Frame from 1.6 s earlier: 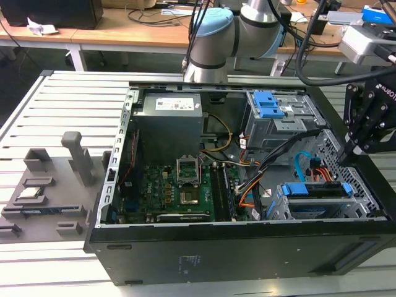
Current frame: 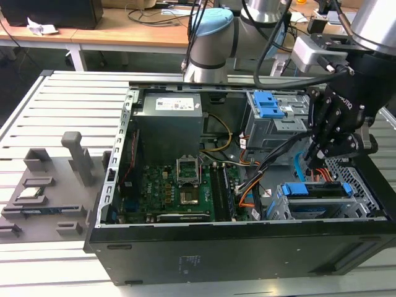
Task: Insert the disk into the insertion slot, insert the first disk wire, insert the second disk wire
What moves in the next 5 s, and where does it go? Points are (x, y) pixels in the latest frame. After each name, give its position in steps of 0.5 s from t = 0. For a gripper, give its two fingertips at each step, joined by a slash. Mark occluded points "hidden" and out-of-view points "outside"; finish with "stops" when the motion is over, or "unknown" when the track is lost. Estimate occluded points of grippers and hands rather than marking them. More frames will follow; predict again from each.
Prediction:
blue SATA data cable: (304, 163) (304, 165) (305, 167) (306, 168) (308, 169) stops
black robot gripper: (308, 165)/(313, 167) (308, 171)/(313, 174) (310, 175)/(315, 177) (312, 178)/(317, 180) (316, 183)/(321, 185) (316, 184)/(321, 186) (316, 184)/(321, 186) (317, 184)/(322, 186) (317, 185)/(322, 187) stops

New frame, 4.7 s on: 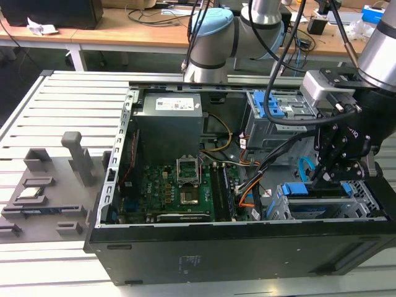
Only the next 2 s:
black robot gripper: (315, 187)/(320, 189) (315, 187)/(320, 189) (317, 184)/(322, 187) (321, 174)/(326, 177) (323, 166)/(328, 168)

